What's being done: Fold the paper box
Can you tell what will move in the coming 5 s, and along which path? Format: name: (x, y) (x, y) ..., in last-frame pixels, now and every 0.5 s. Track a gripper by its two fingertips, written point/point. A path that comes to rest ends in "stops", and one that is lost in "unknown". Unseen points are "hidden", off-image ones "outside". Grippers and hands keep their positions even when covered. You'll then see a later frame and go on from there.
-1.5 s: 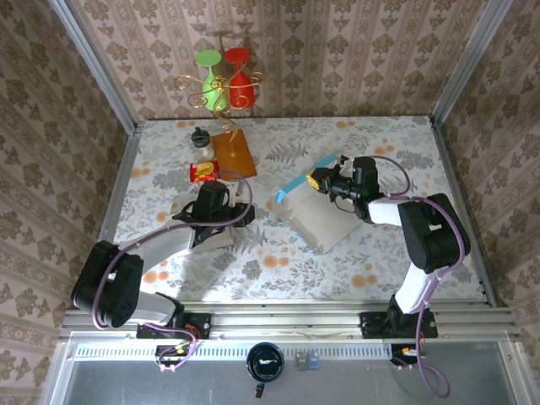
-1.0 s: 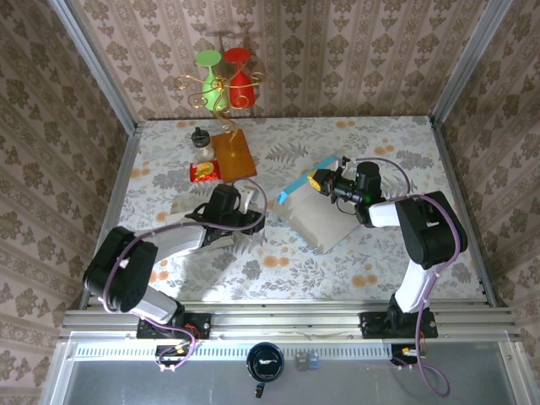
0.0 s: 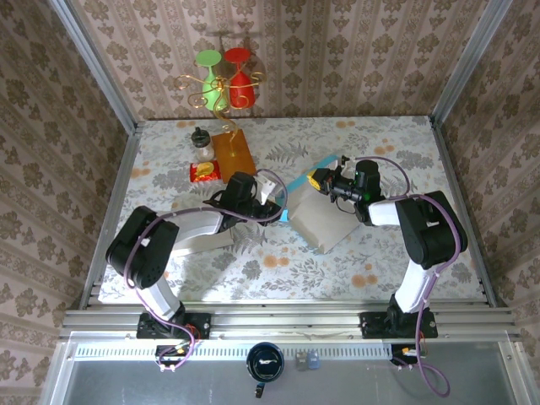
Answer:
robot's left gripper: (278, 207)/(282, 210) (283, 208)/(286, 210) (281, 205)/(285, 208) (277, 202)/(281, 204) (276, 200)/(281, 202) (277, 199)/(283, 201) (275, 196)/(282, 198) (275, 196)/(282, 198) (277, 194)/(279, 195) stops

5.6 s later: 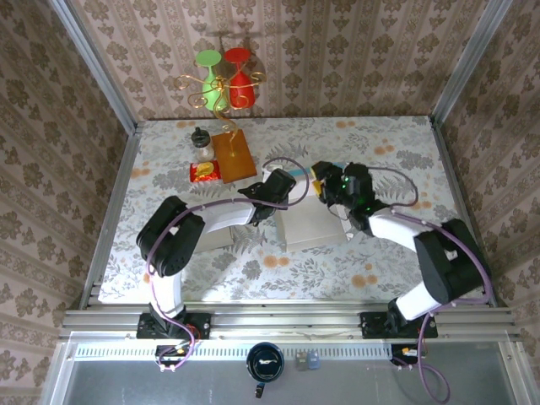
blue and white paper box: (310, 208) (303, 199) (301, 184) (299, 178) (298, 175) stops
robot's left gripper: (274, 192)/(274, 192) (265, 183)/(265, 183) (268, 167)/(269, 167) (275, 171)/(275, 171) stops
robot's right gripper: (312, 167)/(314, 181) (360, 152)/(366, 165) (348, 142)/(352, 145) (333, 140)/(335, 142) (334, 138)/(337, 140) (333, 141)/(335, 142) (327, 144)/(329, 145) (349, 119)/(351, 122) (328, 128)/(331, 131) (322, 136)/(326, 138) (319, 140)/(326, 141)

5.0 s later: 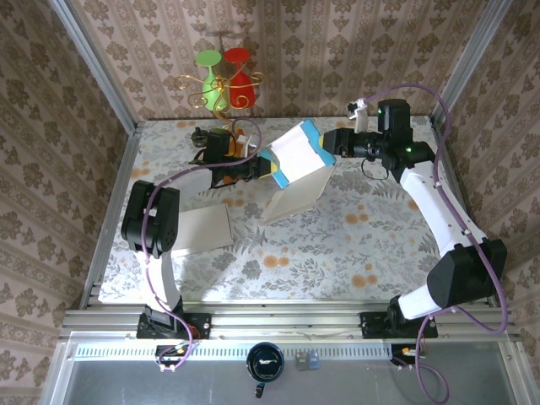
blue and white paper box: (298, 172) (298, 174) (298, 177) (300, 178) (305, 181) (311, 183) (314, 193) (315, 210) stops
robot's left gripper: (277, 169)/(277, 169) (277, 172)/(277, 172) (277, 175)/(277, 175) (277, 177)/(277, 177) (277, 179)/(277, 179) (281, 179)/(281, 179) (280, 191)/(281, 191) (279, 206)/(280, 206) (279, 203)/(279, 203) (280, 200)/(281, 200) (282, 199)/(283, 199)
robot's right gripper: (319, 140)/(326, 141) (318, 146)/(328, 145) (317, 150)/(327, 147) (316, 151)/(328, 148) (325, 151)/(330, 150) (339, 152)/(340, 152) (343, 177)/(344, 177) (339, 197)/(340, 196) (337, 196)/(342, 196) (340, 194)/(344, 194) (345, 194)/(346, 194)

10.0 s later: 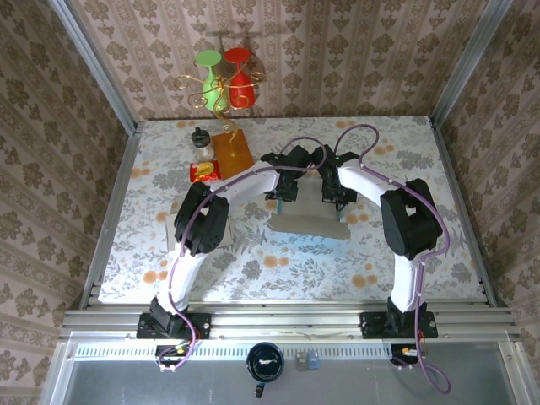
blue and white paper box: (309, 208) (310, 207) (310, 207) (318, 202) (328, 196) (333, 199) (334, 202) (335, 202) (335, 202) (334, 202) (331, 205)
robot's left gripper: (275, 193)/(284, 195) (280, 194)/(281, 194) (276, 192)/(286, 194) (277, 167)/(289, 168) (260, 173)/(271, 173) (282, 195)/(292, 195) (290, 198)/(299, 198) (295, 198)/(303, 197) (293, 196)/(299, 195) (292, 196)/(298, 194) (286, 191)/(292, 190)
robot's right gripper: (341, 200)/(342, 200) (341, 200)/(342, 200) (341, 200)/(342, 200) (346, 201)/(347, 201) (356, 211)/(357, 211) (350, 227)/(350, 228) (345, 235)/(346, 238) (345, 209)/(351, 219) (311, 178)/(323, 182) (301, 183)/(311, 184) (307, 180)/(308, 180)

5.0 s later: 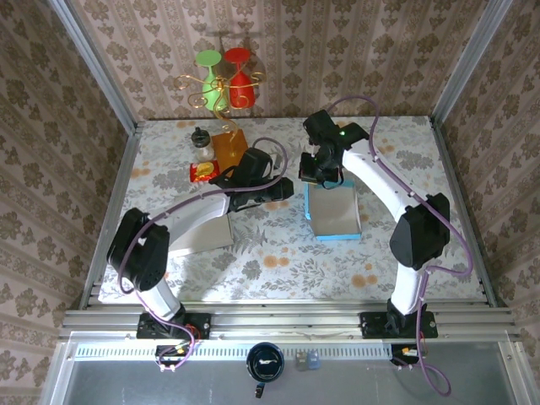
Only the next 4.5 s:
blue and white paper box: (331, 205) (323, 201) (321, 184) stops
robot's left gripper: (286, 191)/(292, 190) (275, 194)/(282, 193) (269, 201)/(276, 201) (265, 203)/(272, 203) (264, 203)/(271, 204) (269, 178)/(279, 180) (276, 172)/(286, 176) (280, 168)/(289, 172) (286, 165)/(291, 167) (288, 167)/(289, 167)
robot's right gripper: (307, 180)/(308, 180) (323, 163)/(324, 163) (334, 149)/(334, 150) (331, 154)/(331, 157) (331, 150)/(332, 155) (359, 123)/(365, 127) (368, 158)/(380, 161) (353, 168)/(365, 167) (352, 166)/(361, 164) (352, 166)/(353, 166)

